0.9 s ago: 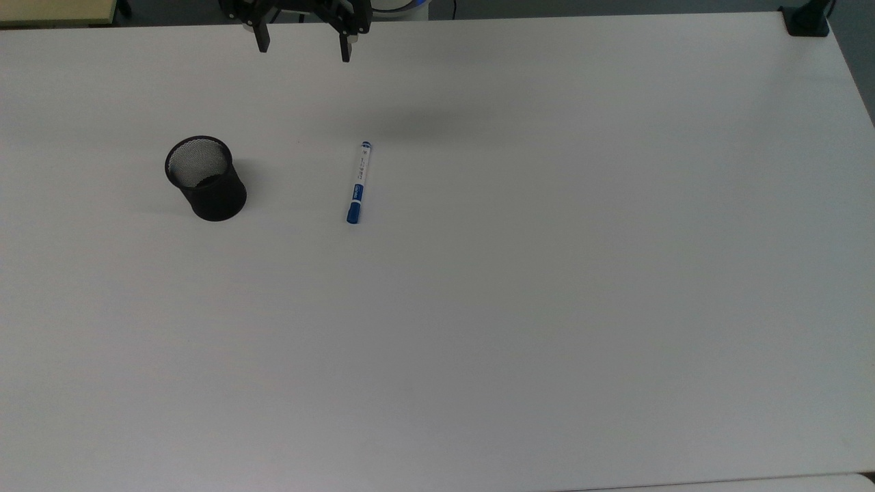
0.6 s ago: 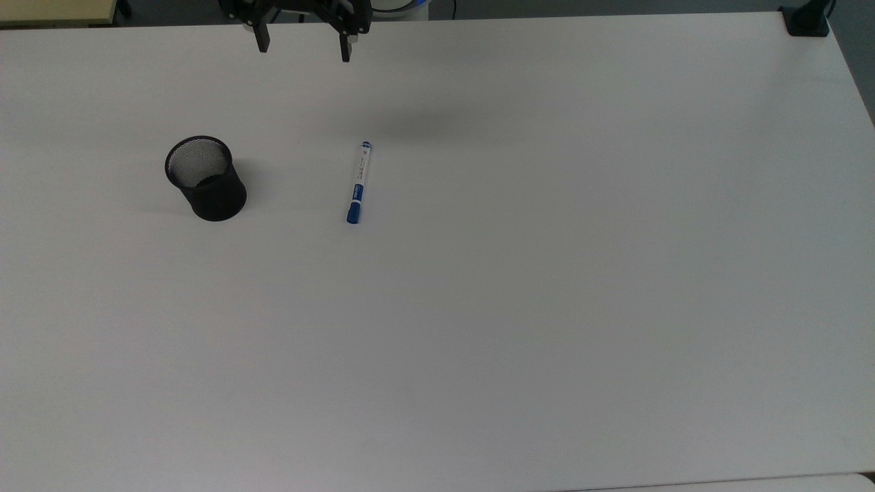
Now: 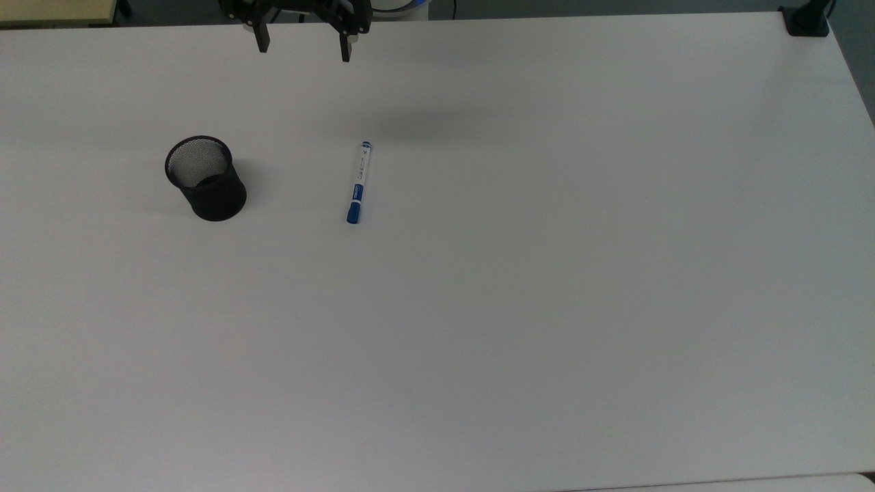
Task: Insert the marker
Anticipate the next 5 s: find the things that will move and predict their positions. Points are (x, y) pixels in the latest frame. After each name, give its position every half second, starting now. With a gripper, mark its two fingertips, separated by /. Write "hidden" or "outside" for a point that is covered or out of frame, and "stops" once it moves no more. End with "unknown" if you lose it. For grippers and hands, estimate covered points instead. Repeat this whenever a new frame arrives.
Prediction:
blue and white marker: (360, 182) (360, 182) (360, 182) (360, 182) (360, 182) (359, 183) (318, 171) (229, 156) (171, 160) (197, 169) (202, 168)
gripper: (268, 47)/(343, 55) (270, 55)/(345, 47) (279, 99)/(347, 97) (303, 162)/(364, 167) (322, 200)/(372, 207) (339, 215)/(364, 219) (323, 212)/(334, 214) (211, 166)/(225, 171) (137, 171)/(151, 175) (172, 187)/(185, 190) (174, 184)/(188, 187)

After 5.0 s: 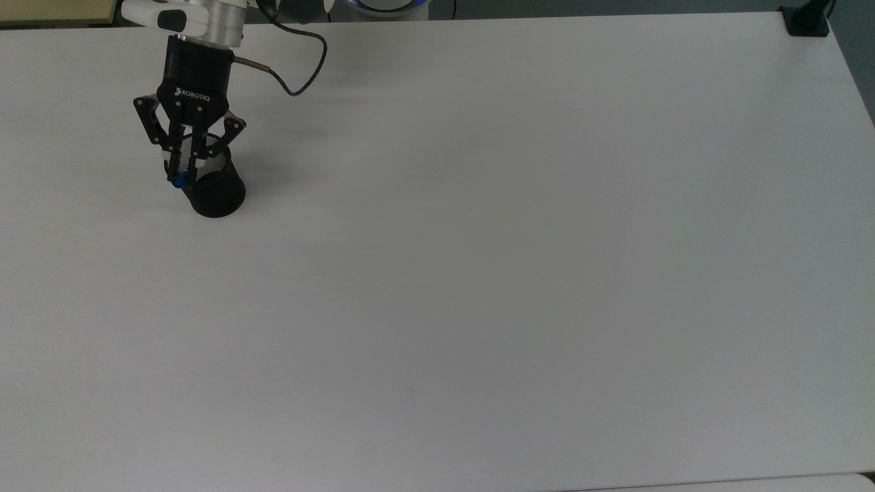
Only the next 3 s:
gripper: (174, 184)/(188, 187) (157, 177)/(192, 185) (121, 146)/(190, 166) (160, 119)/(228, 144) (233, 56)/(301, 82) (288, 43)/(360, 61) (285, 50)/(360, 57)

